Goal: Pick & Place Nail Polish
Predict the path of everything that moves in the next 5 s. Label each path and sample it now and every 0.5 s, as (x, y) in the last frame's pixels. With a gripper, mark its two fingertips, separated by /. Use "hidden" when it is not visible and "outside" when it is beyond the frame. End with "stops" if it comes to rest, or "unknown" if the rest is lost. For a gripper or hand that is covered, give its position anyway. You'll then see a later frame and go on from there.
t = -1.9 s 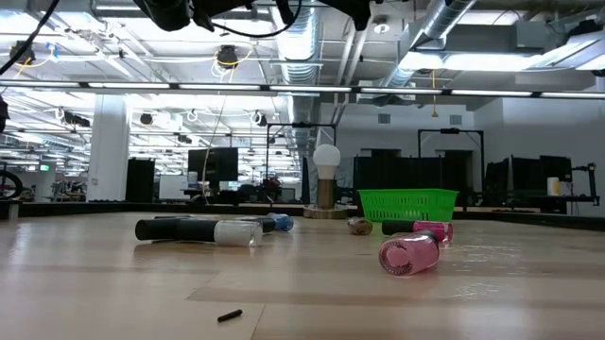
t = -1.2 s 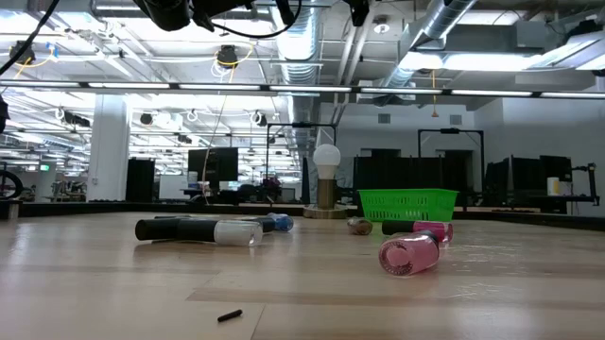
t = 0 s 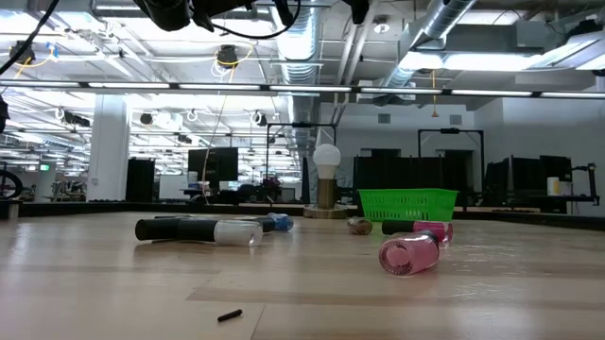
grey-green nail polish bottle: hidden hidden hidden hidden hidden hidden (392, 159) (400, 184) hidden hidden hidden
robot's left gripper: outside outside outside outside outside outside outside outside (271, 64)/(265, 43) (292, 154)/(278, 144) (285, 212)/(265, 209)
robot's right gripper: outside outside outside outside outside (366, 74)/(368, 77) (402, 179)/(403, 179) (406, 206)/(409, 206) (396, 184)/(404, 186) (388, 101)/(395, 109) (392, 75)/(397, 86)

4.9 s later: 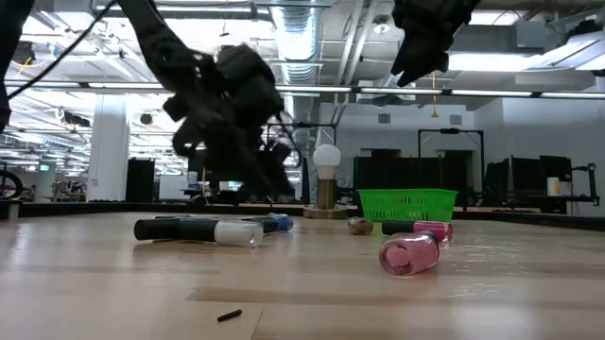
blue nail polish bottle: (275, 222) (286, 186) (297, 150) (308, 113) hidden hidden hidden hidden hidden hidden (342, 23)
robot's left gripper: (290, 196)/(269, 192) (283, 238)/(266, 238) (279, 234)/(277, 234) (305, 118)/(305, 115) outside outside outside outside outside outside outside
robot's right gripper: (393, 75)/(399, 86) (391, 72)/(397, 84) (403, 91)/(414, 99) (365, 53)/(371, 65) outside outside outside outside outside outside outside/(329, 0)

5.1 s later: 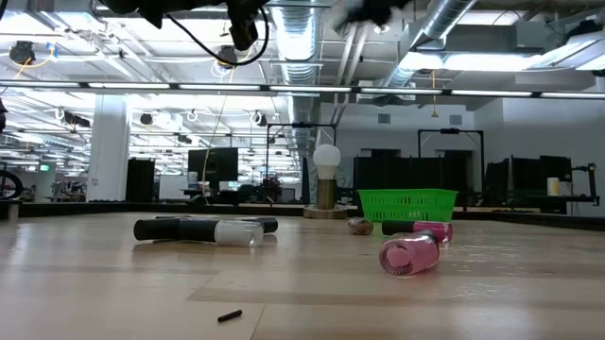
blue nail polish bottle: (342, 23) (411, 146) (411, 175) (407, 189) hidden hidden hidden hidden hidden hidden hidden
pale yellow nail polish bottle: (187, 225) (187, 225) (187, 225) (187, 225) (187, 225) (187, 225) (187, 225) (188, 225) (190, 225) (193, 225) (218, 152)
purple nail polish bottle: (174, 230) (174, 230) (174, 230) (174, 230) (174, 230) (174, 230) (174, 230) (176, 228) (186, 223) (185, 228) (185, 229)
robot's left gripper: outside outside outside outside outside (281, 12)/outside (235, 117)/(230, 94) (188, 171)/(187, 159) (184, 231)/(188, 231) (170, 244)/(170, 246) (202, 182)/(204, 180)
robot's right gripper: (354, 19)/(352, 22) (414, 142)/(415, 144) (418, 178)/(418, 179) (407, 195)/(408, 195) (412, 201)/(412, 202) (410, 198)/(411, 200) (408, 149)/(410, 153) (411, 107)/(414, 111) (411, 107)/(414, 112) (408, 104)/(411, 109) (378, 79)/(380, 87)

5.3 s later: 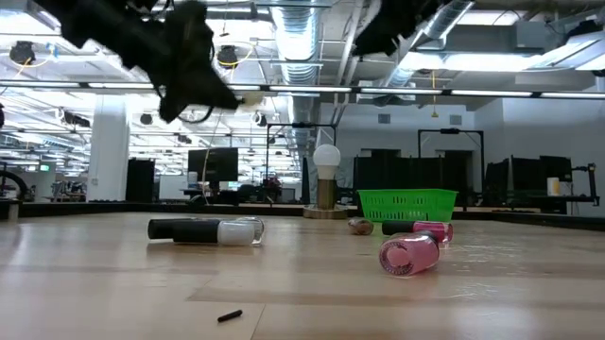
pale yellow nail polish bottle: (236, 98) hidden hidden hidden hidden hidden hidden hidden (420, 162) (426, 184) hidden
robot's left gripper: (235, 109)/(237, 104) outside outside outside outside outside outside (289, 3)/outside (288, 1)/outside stops
robot's right gripper: (356, 44)/(353, 55) outside outside outside outside outside outside (347, 35)/(346, 38) (421, 143)/(421, 144) (436, 188)/(435, 188) (437, 194)/(435, 194)

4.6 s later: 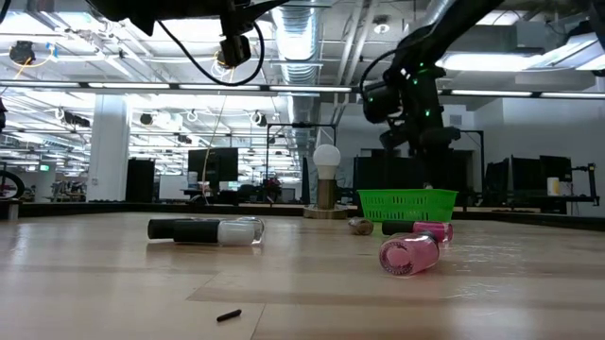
purple nail polish bottle: (185, 229) (185, 229) (185, 229) (185, 229) (189, 230) (186, 230) (184, 229) (184, 228) (199, 210) (215, 193) hidden
robot's left gripper: (288, 1)/outside (288, 1)/outside (266, 33)/(260, 7) (199, 113)/(196, 95) (182, 219)/(186, 214) (189, 199)/(193, 191) (190, 198)/(193, 189) (168, 243)/(170, 243) (166, 252)/(166, 253) (231, 135)/(234, 132) (244, 7)/outside
robot's right gripper: (438, 192)/(437, 192) (437, 194)/(434, 194) (420, 164)/(418, 166) (410, 122)/(410, 125) (405, 121)/(406, 124) (405, 121)/(406, 124) (405, 121)/(406, 124) (405, 121)/(406, 124) (405, 121)/(406, 124) (370, 78)/(367, 89) outside/(315, 8)

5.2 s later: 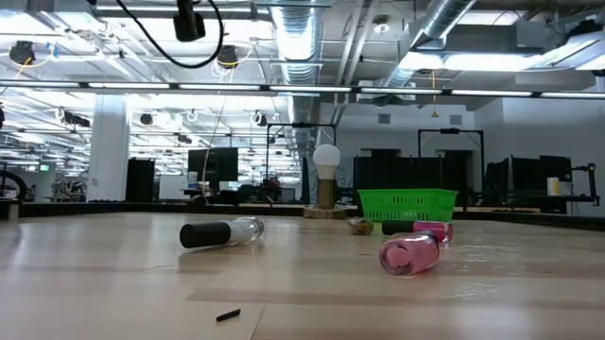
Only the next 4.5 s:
purple nail polish bottle: hidden hidden hidden hidden hidden hidden hidden (410, 140) (429, 178) (441, 190)
robot's right gripper: outside outside outside outside outside outside (354, 22)/(353, 25) (426, 147)/(426, 147) (436, 186)/(435, 186) (449, 190)/(446, 190)

